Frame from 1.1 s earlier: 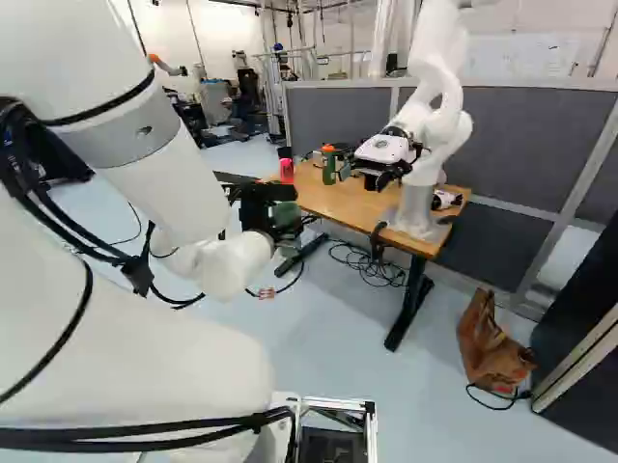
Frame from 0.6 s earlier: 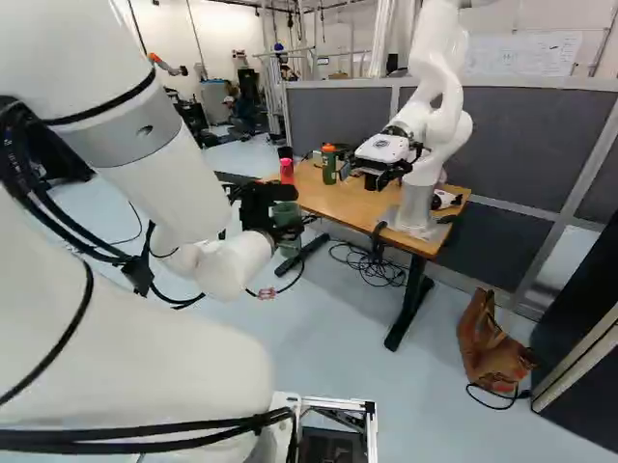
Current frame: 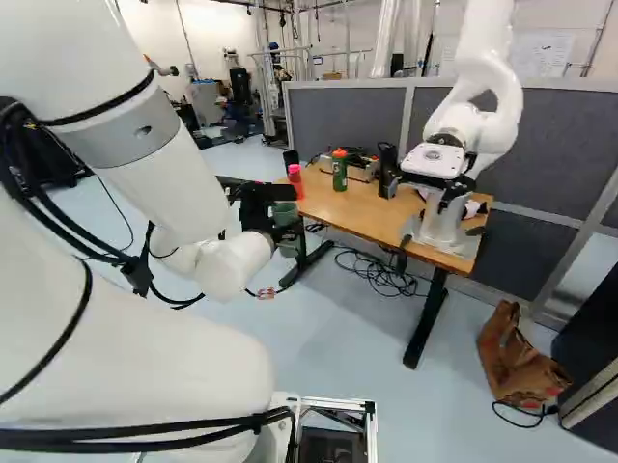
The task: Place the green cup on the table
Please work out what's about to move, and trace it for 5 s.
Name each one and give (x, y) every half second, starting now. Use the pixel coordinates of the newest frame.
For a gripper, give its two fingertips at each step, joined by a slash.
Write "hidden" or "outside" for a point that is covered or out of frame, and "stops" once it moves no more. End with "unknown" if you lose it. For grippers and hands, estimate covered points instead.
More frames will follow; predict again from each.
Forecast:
green cup: (287, 230) (287, 228) (293, 222) (307, 210) (327, 211) (333, 207) (335, 213) stops
left gripper: (285, 205)/(302, 225) (285, 203)/(302, 224) (291, 198)/(307, 217) (304, 190)/(320, 206) (323, 190)/(338, 208) (329, 188)/(344, 206) (330, 194)/(345, 211) (329, 198)/(346, 217) (329, 200)/(348, 221) (328, 202)/(350, 225) (327, 205)/(351, 230)
right gripper: (389, 194)/(439, 211) (452, 274)/(555, 307) (471, 306)/(590, 355) stops

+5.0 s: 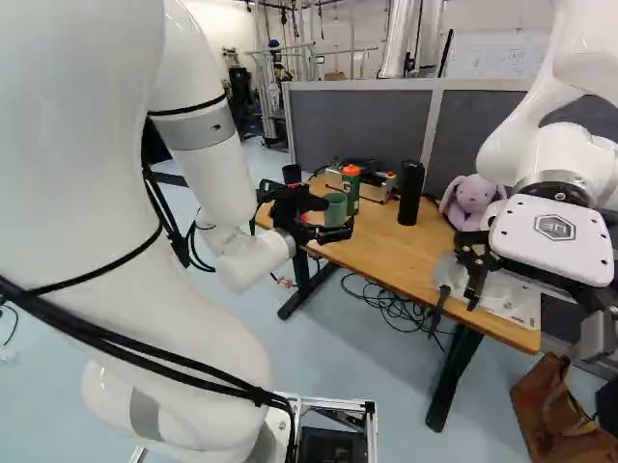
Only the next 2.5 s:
left gripper: (327, 205)/(351, 230) (326, 203)/(349, 229) (319, 200)/(339, 228) (309, 196)/(326, 227) (301, 194)/(318, 227) (296, 194)/(314, 228)

